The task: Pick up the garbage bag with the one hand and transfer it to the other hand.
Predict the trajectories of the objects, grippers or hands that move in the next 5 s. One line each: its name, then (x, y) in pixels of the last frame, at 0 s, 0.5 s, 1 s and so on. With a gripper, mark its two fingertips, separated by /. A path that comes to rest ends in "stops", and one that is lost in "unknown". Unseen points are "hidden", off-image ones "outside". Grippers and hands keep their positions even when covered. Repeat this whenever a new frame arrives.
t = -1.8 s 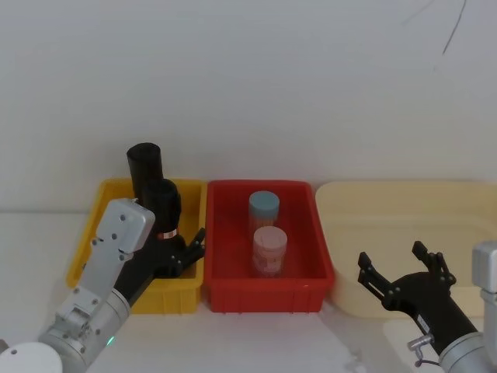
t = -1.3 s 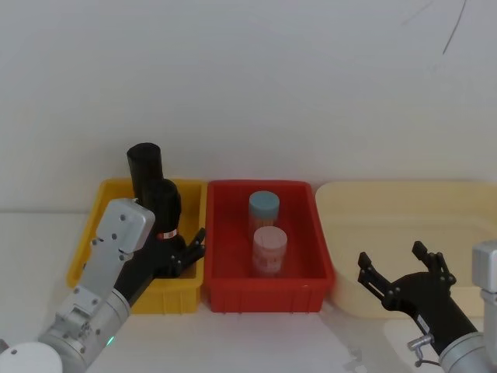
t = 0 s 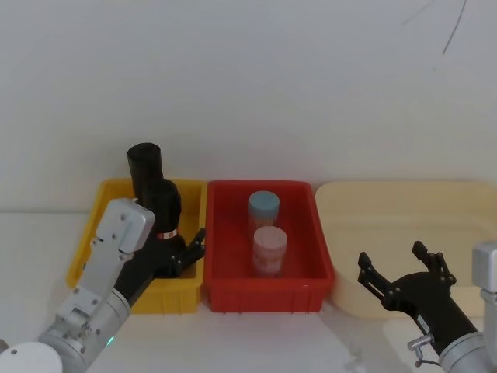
right gripper: (363, 257)/(417, 246) (358, 265)/(410, 251) (337, 281)/(386, 260) (298, 289)/(343, 258) (270, 280)/(313, 246) (258, 271)/(299, 236) (256, 264)/(296, 231) (253, 256)/(293, 226) (252, 252)/(291, 223) (255, 252)/(292, 226) (261, 251)/(293, 231)

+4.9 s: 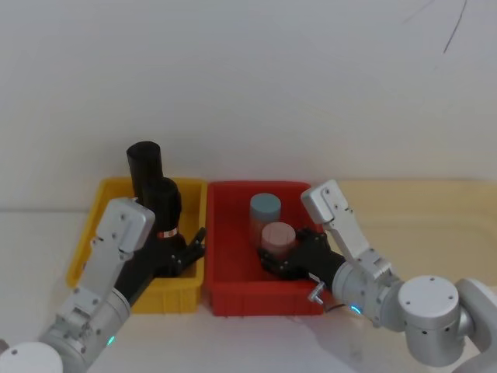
pink-lidded toothpick jar: (277, 246) (278, 244) (279, 241) (289, 219) (312, 191) (368, 168) (388, 191) (381, 220) (374, 249) stops
left gripper: (144, 210)/(203, 232) (144, 210)/(203, 232) (144, 210)/(203, 232) (144, 210)/(203, 232) (144, 210)/(203, 232) (144, 210)/(203, 232) (144, 210)/(203, 232) (144, 210)/(203, 232) (144, 210)/(203, 232) (144, 206)/(203, 228) (135, 214)/(194, 238)
right gripper: (261, 253)/(293, 232) (262, 247)/(293, 227) (262, 241)/(294, 222) (272, 216)/(305, 199) (294, 185)/(329, 171) (349, 159)/(388, 150) (370, 177)/(409, 168) (370, 185)/(413, 174) (370, 194)/(418, 180) stops

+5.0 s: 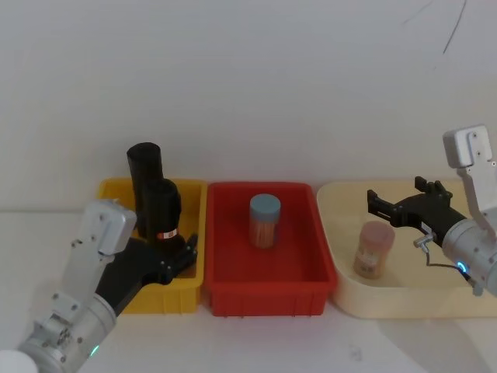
black garbage bag roll: (164, 228) (164, 228) (164, 228) (164, 228) (165, 228) (167, 228) (169, 228) (171, 212) (193, 187) (219, 160) (240, 141)
left gripper: (135, 214)/(194, 238) (122, 228)/(176, 253) (119, 225)/(169, 252) (125, 222)/(170, 248) (141, 219)/(182, 240) (151, 216)/(188, 236) (161, 221)/(184, 234) (163, 205)/(186, 217) (187, 180)/(207, 193) (217, 154)/(232, 168) (239, 134)/(252, 151)

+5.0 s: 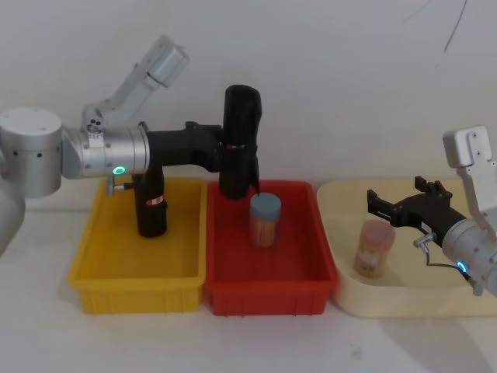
black garbage bag roll: (240, 141) (259, 152) (266, 157) stops
left gripper: (239, 134)/(252, 151) (259, 144)/(269, 162) (267, 148)/(276, 166) stops
right gripper: (370, 194)/(418, 181) (370, 194)/(418, 181) (358, 191)/(405, 177) (335, 204)/(377, 185) (312, 217)/(349, 194) (292, 218)/(327, 193) (274, 213)/(309, 187) (259, 208)/(294, 181) (249, 204)/(283, 177) (238, 200)/(271, 173) (240, 195)/(267, 174)

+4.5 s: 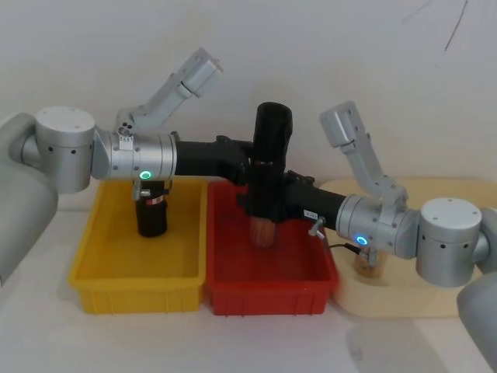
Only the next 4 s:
black garbage bag roll: (269, 159) (269, 159) (269, 159) (273, 156) (304, 155) (360, 149) (417, 142) (434, 165) (441, 195)
left gripper: (269, 149)/(279, 168) (269, 149)/(279, 168) (269, 149)/(279, 168) (265, 147)/(288, 176) stops
right gripper: (238, 200)/(271, 173) (240, 195)/(267, 174) (241, 191)/(263, 176) (247, 184)/(269, 172) (279, 181)/(304, 170) (336, 175)/(363, 165) (392, 170)/(422, 160) (408, 185)/(442, 173) (414, 206)/(452, 190)

